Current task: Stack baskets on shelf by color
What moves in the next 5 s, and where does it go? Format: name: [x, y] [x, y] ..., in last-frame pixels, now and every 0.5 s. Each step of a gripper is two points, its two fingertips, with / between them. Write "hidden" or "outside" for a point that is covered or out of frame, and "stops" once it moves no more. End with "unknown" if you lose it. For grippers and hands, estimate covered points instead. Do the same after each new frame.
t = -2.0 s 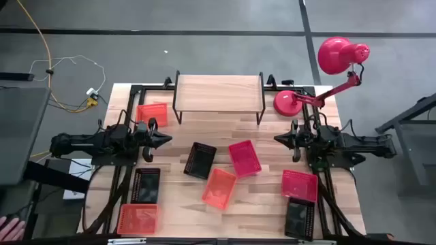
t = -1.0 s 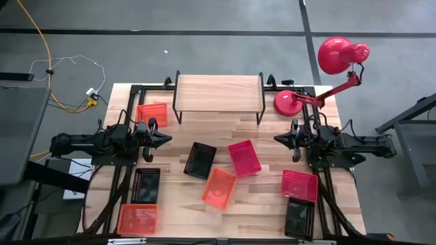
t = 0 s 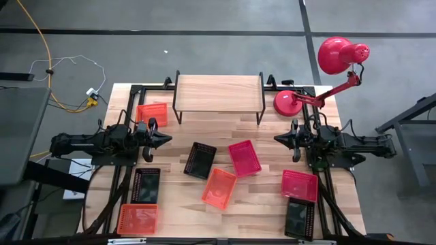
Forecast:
black plastic basket: [146, 186] [146, 186] [146, 186] [146, 186] [146, 186] [146, 186] [146, 186] [146, 186] [146, 186] [147, 185] [154, 174]
robot's left gripper: [172, 139]/[172, 139] [172, 139]/[172, 139] [172, 139]/[172, 139] [172, 139]/[172, 139] [172, 139]/[172, 139] [167, 128]/[167, 128] [161, 147]/[160, 153] [149, 155]/[148, 165] [150, 163]/[149, 172] [152, 166]/[151, 174] [157, 159]/[157, 159]

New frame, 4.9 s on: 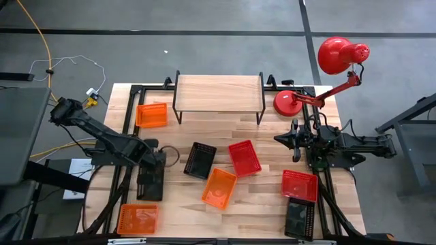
black plastic basket: [151, 182] [169, 143] [180, 118] [189, 97] [190, 94] [190, 94] [190, 94] [190, 94] [190, 93] [190, 91] [190, 90]
robot's left gripper: [155, 165]/[155, 165] [170, 123]/[170, 123] [195, 83]/[195, 83] [190, 82]/[190, 82] [191, 77]/[191, 80] [192, 68]/[192, 77] [193, 95]/[194, 98] [190, 116]/[190, 116] [196, 112]/[196, 112] [194, 106]/[194, 106] [190, 118]/[190, 118]

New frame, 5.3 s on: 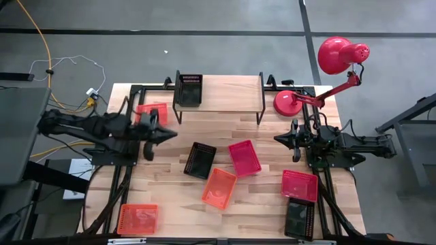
black plastic basket: [200, 161] [200, 161] [200, 161] [200, 161] [198, 147] [188, 97] [187, 76] [191, 84] [190, 84] [189, 87] [189, 88]
robot's left gripper: [178, 136]/[178, 136] [184, 164]/[184, 167] [199, 173]/[198, 184] [196, 170]/[194, 180] [193, 167]/[193, 167] [182, 111]/[182, 111] [185, 98]/[185, 98] [185, 99]/[185, 99] [183, 98]/[183, 98] [185, 98]/[185, 99] [183, 94]/[184, 102]

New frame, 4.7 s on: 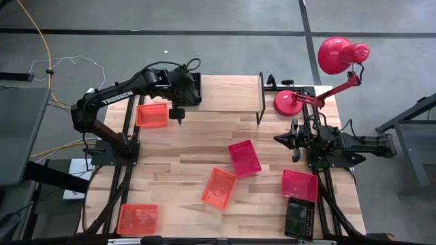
robot's left gripper: [185, 97]/[185, 101] [183, 93]/[185, 101] [196, 94]/[196, 94] [188, 91]/[188, 91] [190, 95]/[190, 95] [196, 86]/[196, 86] [214, 92]/[214, 92] [209, 94]/[209, 94] [205, 98]/[205, 98] [203, 97]/[203, 97] [200, 125]/[200, 125]

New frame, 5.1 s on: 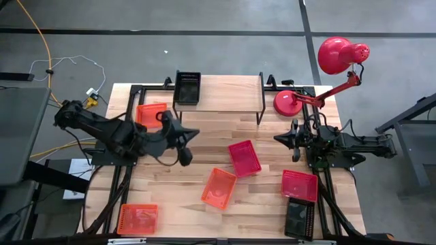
black plastic basket: [300, 219] [300, 219] [300, 219] [300, 219] [300, 219] [300, 219] [300, 219] [294, 223] [238, 188] [229, 167] [220, 147]
robot's left gripper: [199, 130]/[199, 130] [206, 156]/[206, 156] [202, 137]/[202, 137] [175, 132]/[175, 132] [164, 131]/[164, 131] [165, 133]/[165, 133] [165, 132]/[165, 132] [165, 132]/[165, 132] [165, 132]/[165, 132] [158, 122]/[158, 122] [178, 120]/[177, 121]
robot's right gripper: [274, 138]/[274, 138] [280, 125]/[280, 125] [290, 121]/[290, 121] [264, 150]/[264, 149] [286, 196]/[294, 193] [284, 212]/[293, 212] [283, 213]/[291, 213] [282, 223]/[283, 223] [239, 185]/[239, 185] [214, 134]/[214, 134] [221, 137]/[221, 137]

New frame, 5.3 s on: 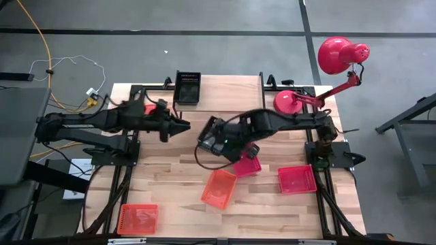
black plastic basket: [215, 135] [219, 146] [218, 150] [217, 150] [215, 149] [210, 146] [197, 131] [179, 90] [185, 81] [187, 81] [189, 86]
robot's left gripper: [190, 124]/[191, 128] [198, 138]/[202, 140] [204, 147]/[209, 148] [204, 149]/[209, 150] [206, 149]/[207, 149] [205, 146]/[205, 146] [190, 126]/[190, 126] [169, 89]/[169, 89] [178, 81]/[178, 81] [175, 84]/[175, 84] [178, 89]/[178, 89]
robot's right gripper: [227, 144]/[227, 144] [230, 155]/[230, 155] [229, 158]/[229, 158] [227, 157]/[227, 157] [224, 155]/[224, 155] [225, 153]/[217, 144] [238, 140]/[235, 128] [248, 126]/[249, 113] [267, 131]/[273, 120] [268, 136]/[273, 125] [268, 136]/[273, 125]

